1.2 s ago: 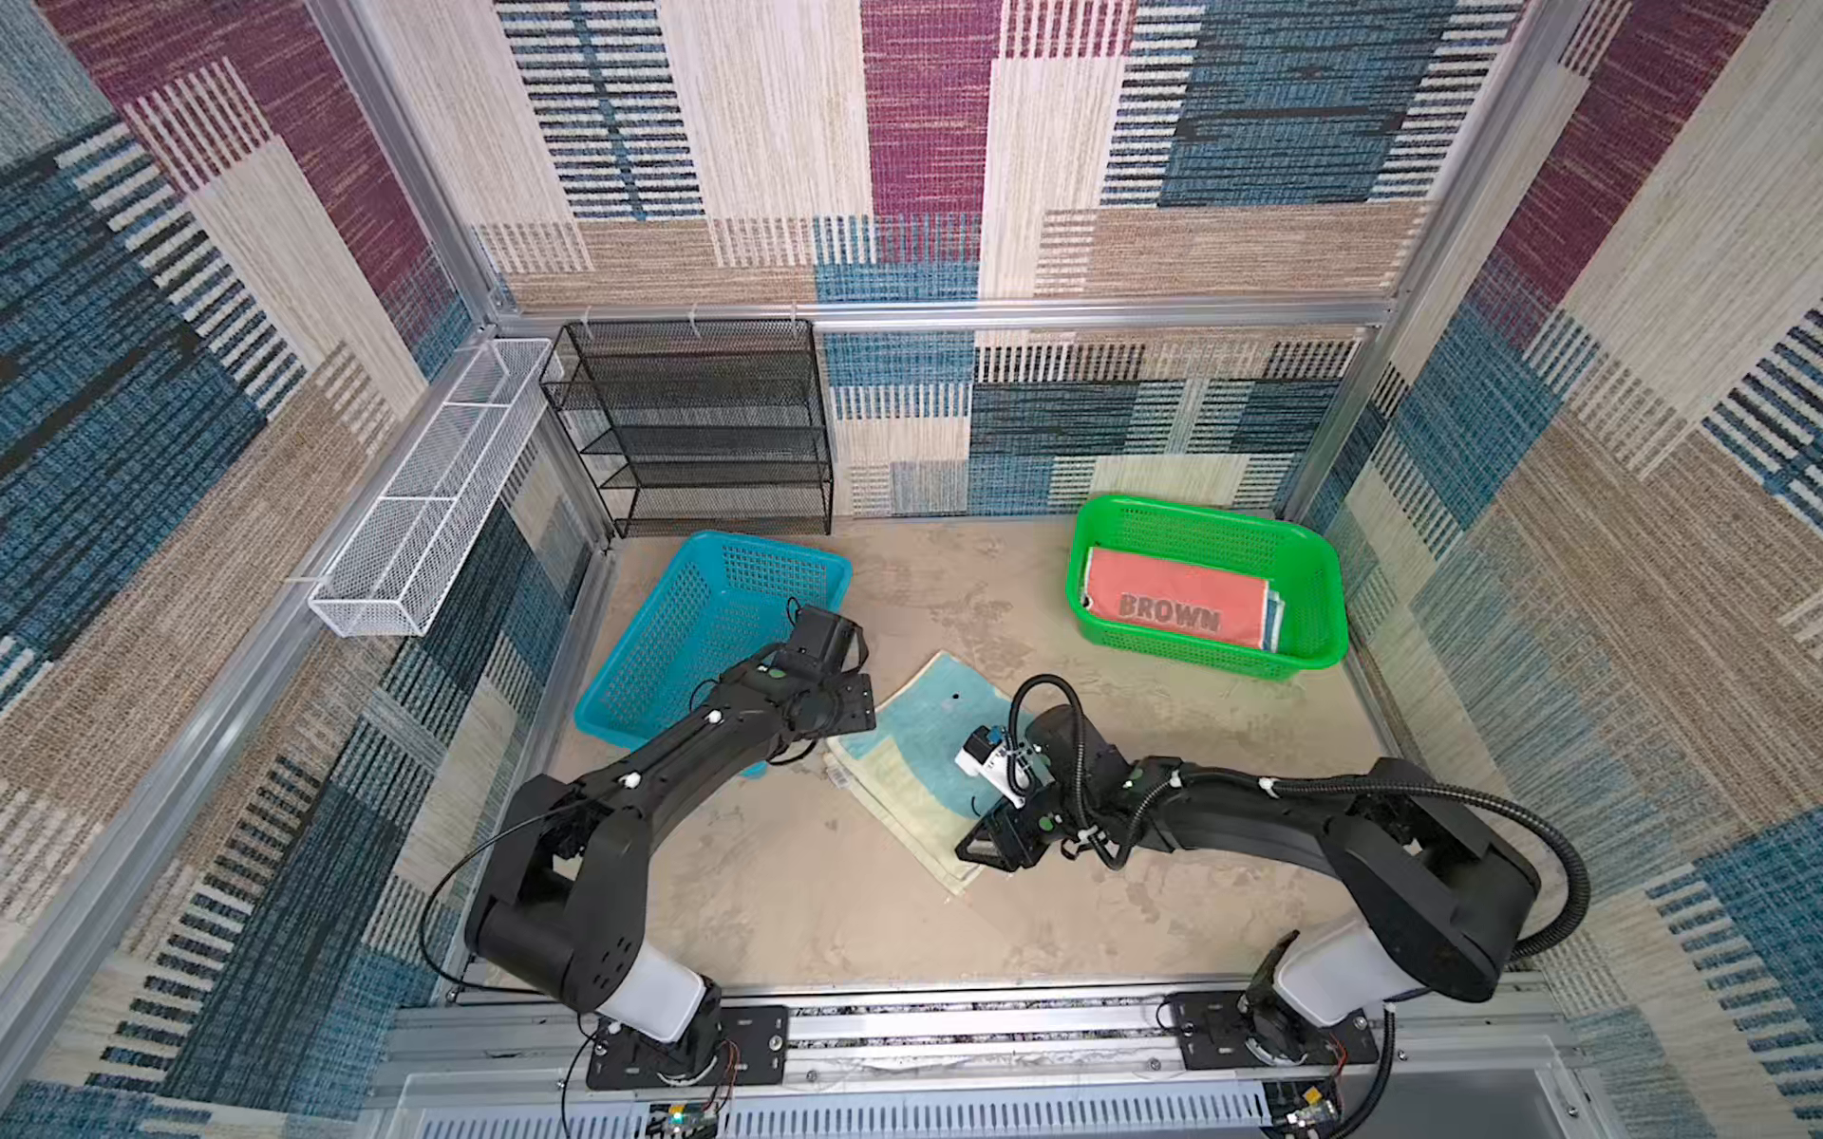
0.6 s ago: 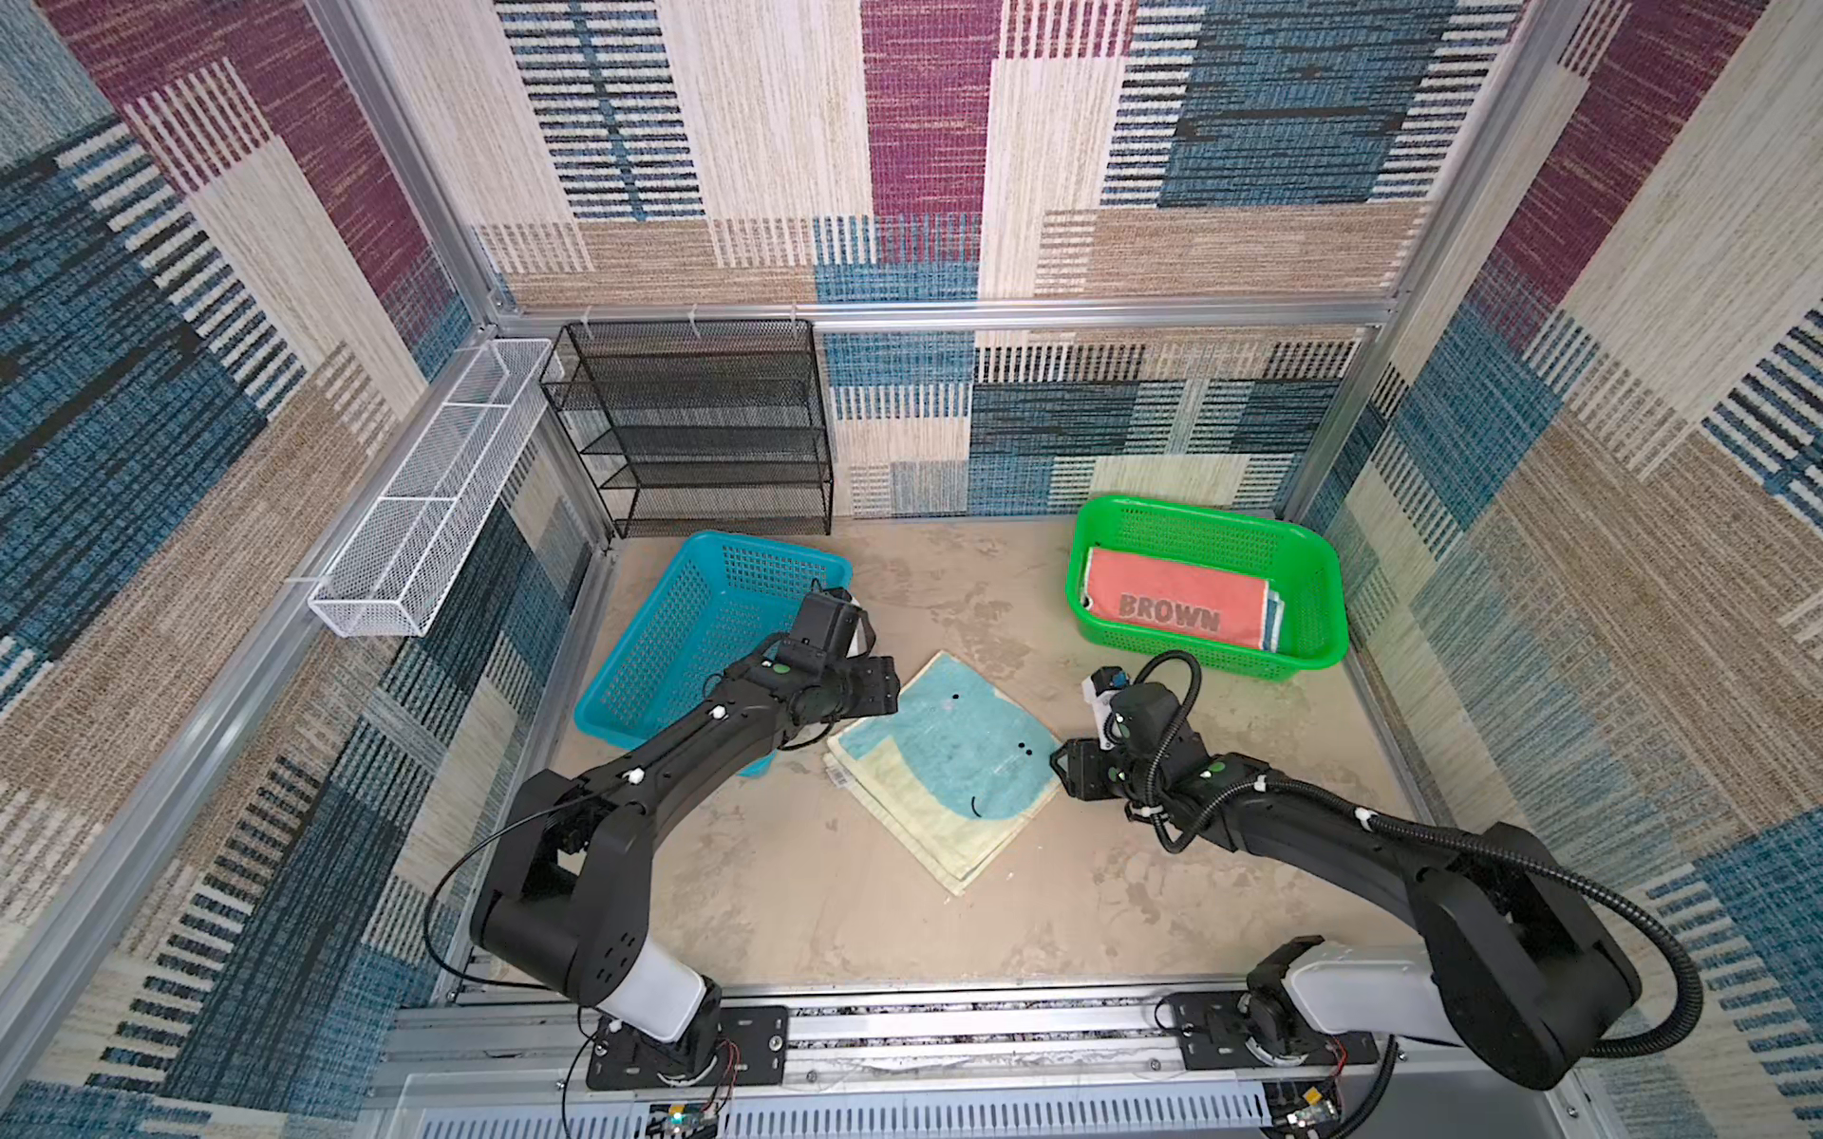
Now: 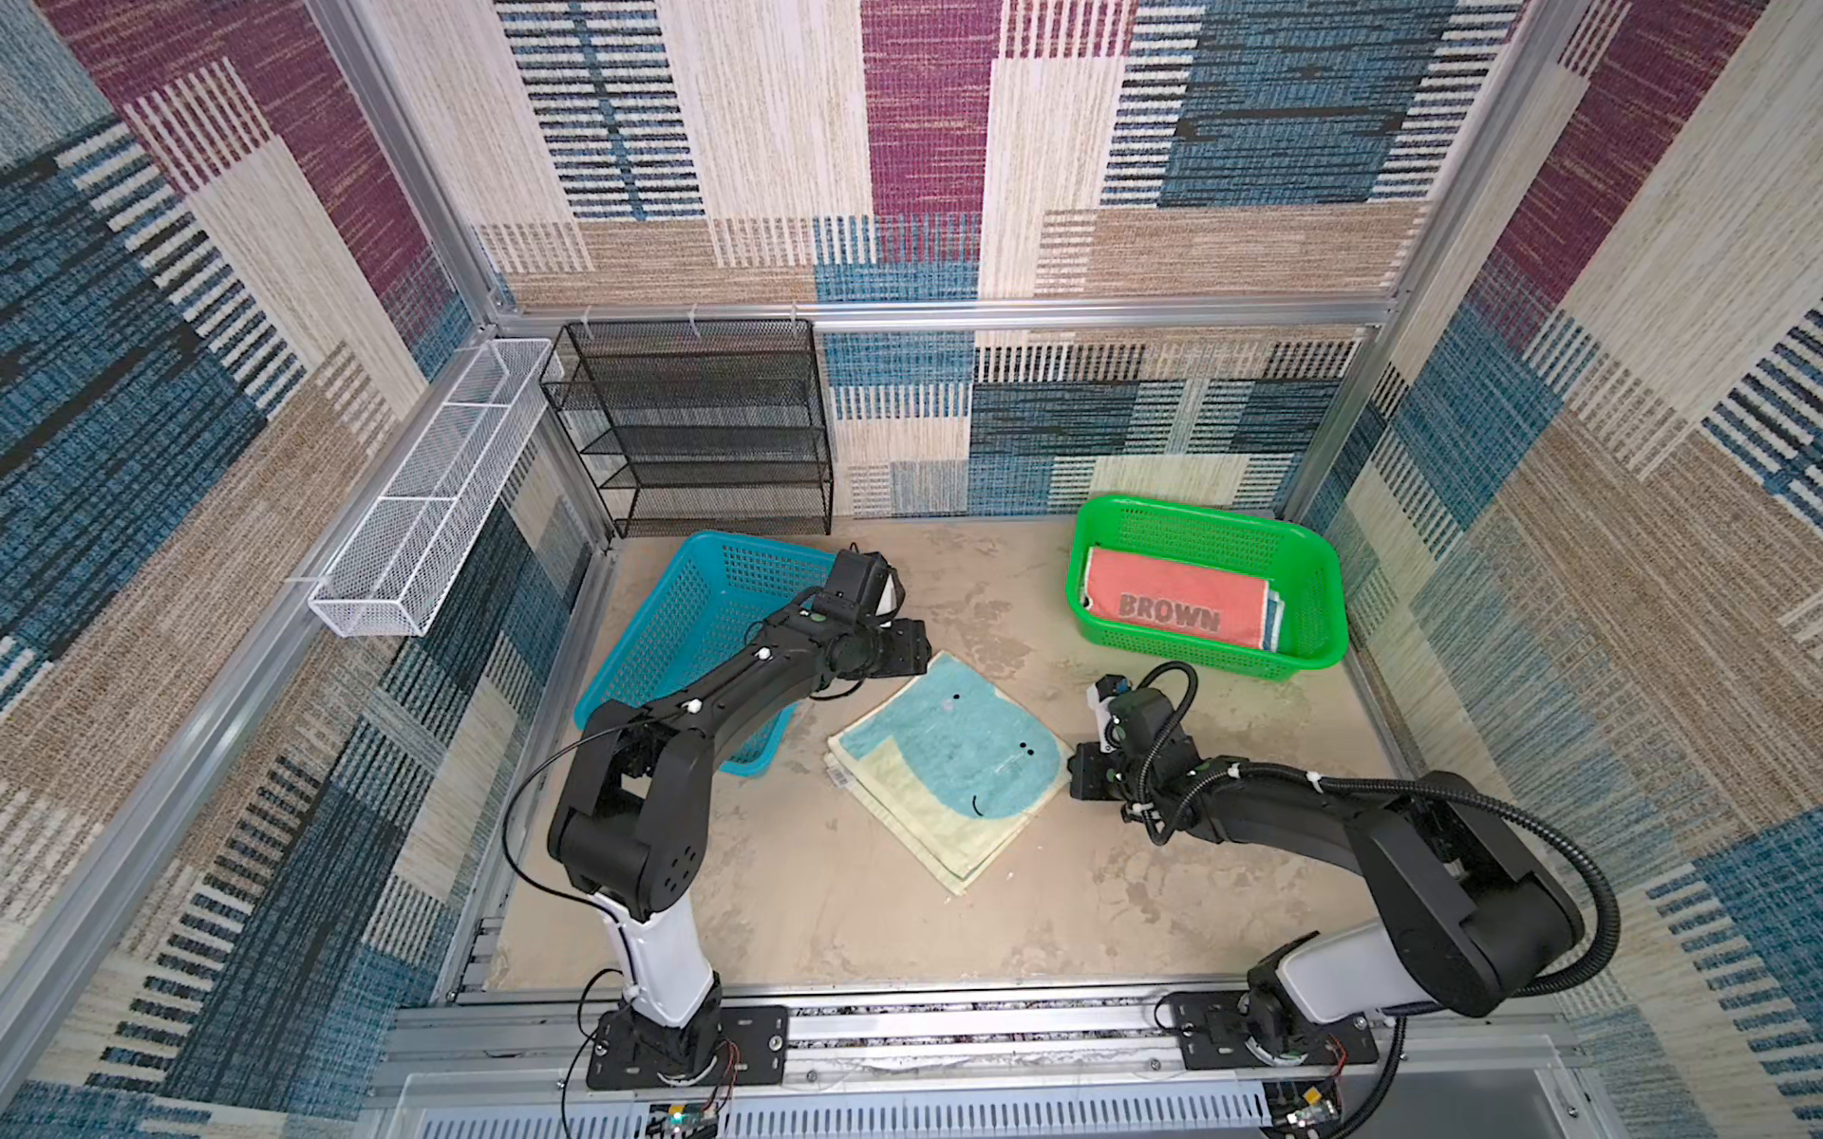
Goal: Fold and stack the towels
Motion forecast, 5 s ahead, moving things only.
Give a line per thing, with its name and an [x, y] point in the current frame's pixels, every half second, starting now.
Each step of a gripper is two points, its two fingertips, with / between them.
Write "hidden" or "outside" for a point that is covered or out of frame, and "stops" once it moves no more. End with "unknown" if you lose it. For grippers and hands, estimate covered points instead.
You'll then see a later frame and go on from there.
robot's left gripper: [886, 657]/[931, 652] [934, 644]/[974, 644] [928, 644]/[957, 643] [943, 655]/[946, 655] [932, 640]/[935, 640] [907, 641]/[910, 641] [882, 672]/[884, 672] [870, 717]/[872, 717] [851, 722]/[873, 721] [837, 719]/[864, 716] [874, 741]/[892, 741]
robot's right gripper: [1072, 764]/[1073, 764] [1080, 744]/[1081, 744] [1076, 744]/[1078, 744] [1075, 743]/[1076, 743] [1078, 723]/[1079, 723] [1063, 718]/[1064, 717] [1039, 776]/[1040, 776] [1018, 842]/[1018, 842] [1005, 869]/[1015, 860] [1015, 848]/[1040, 839] [1029, 831]/[1061, 835]

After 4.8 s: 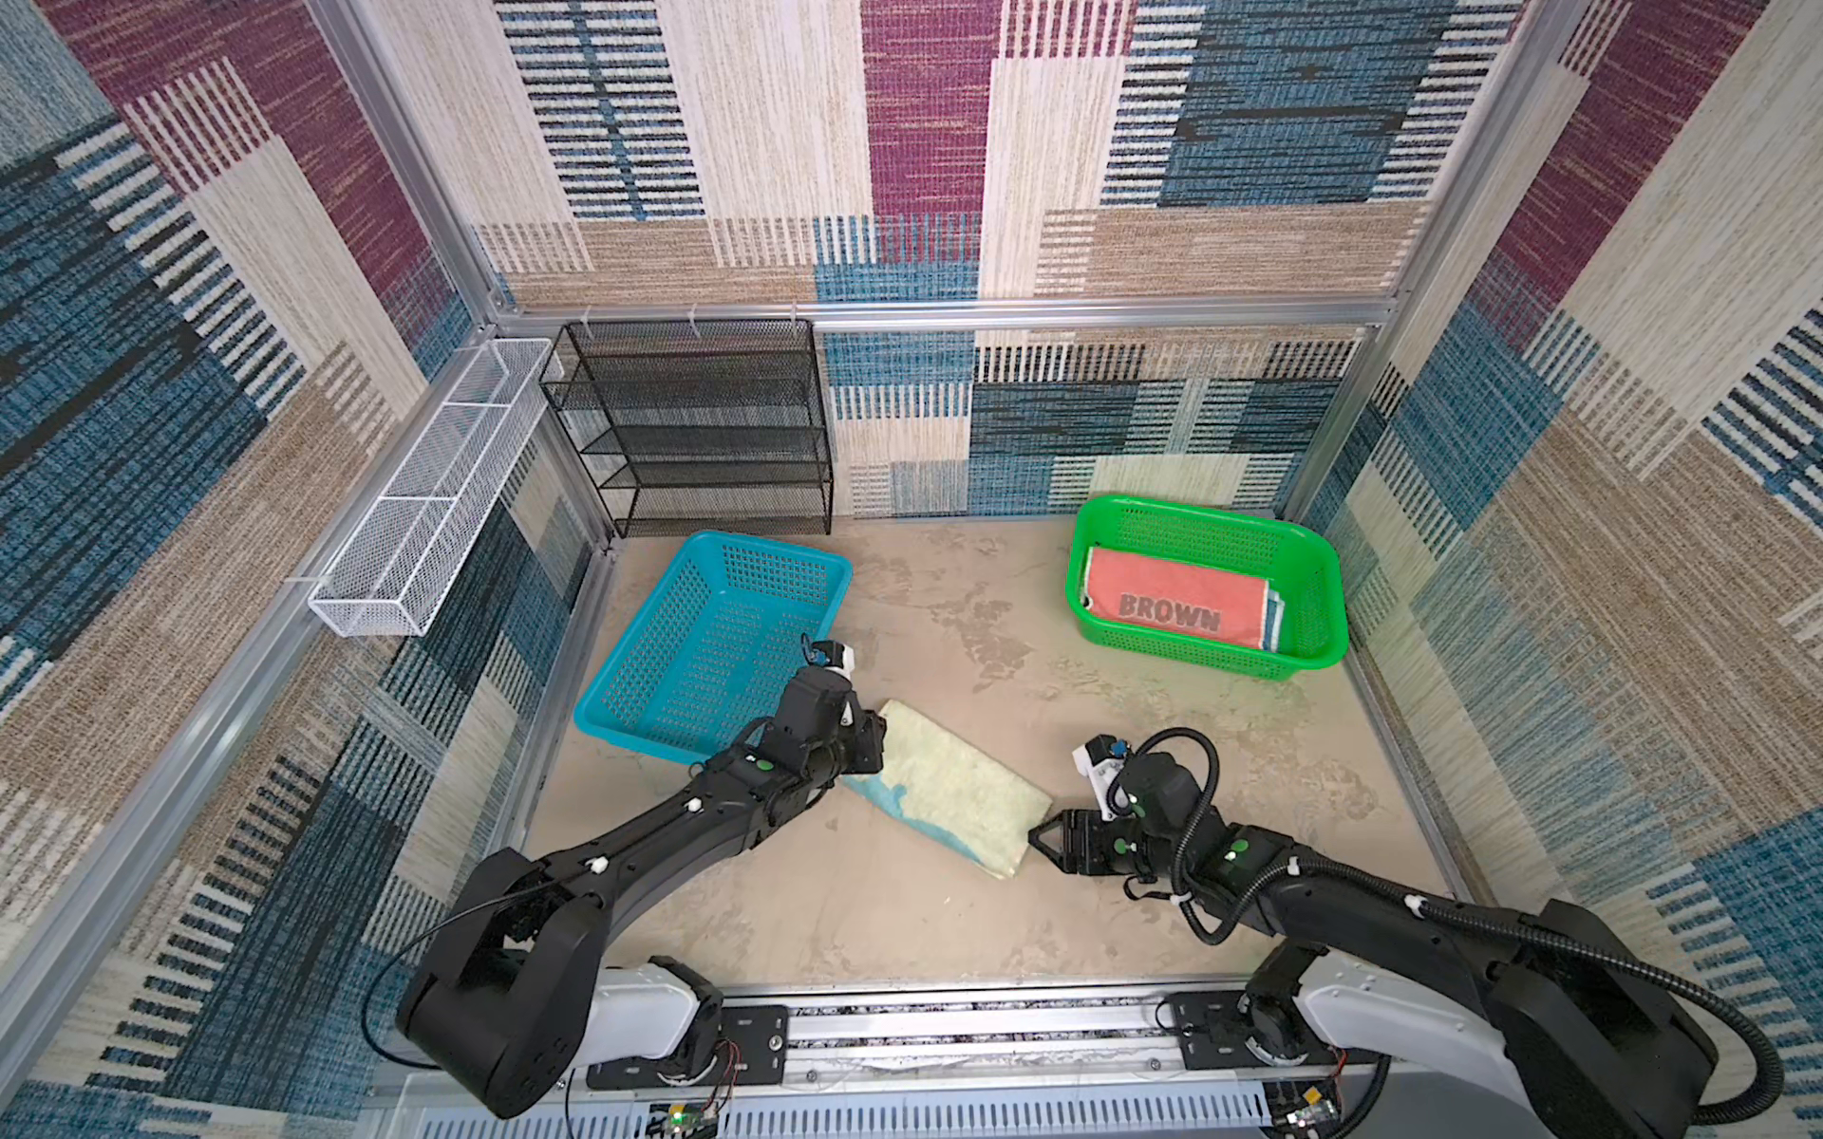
yellow and teal towel: [949, 786] [951, 786] [949, 777] [1006, 705] [1062, 633] [1120, 561] [1162, 584] stops
robot's left gripper: [862, 726]/[884, 726] [876, 755]/[891, 754] [872, 764]/[885, 763] [856, 751]/[902, 749] [849, 749]/[898, 747] [847, 743]/[896, 741] [841, 746]/[890, 744] [826, 745]/[880, 744] [754, 712]/[825, 720] [696, 703]/[774, 706] [664, 700]/[739, 691]
robot's right gripper: [1030, 838]/[1061, 838] [1016, 826]/[1047, 831] [999, 797]/[1008, 798] [1002, 704]/[1005, 704] [1065, 575]/[1068, 574] [1186, 554]/[1189, 554] [1226, 581]/[1237, 581] [1218, 570]/[1292, 572] [1122, 641]/[1188, 632] [1123, 674]/[1189, 660] [1156, 671]/[1230, 662]

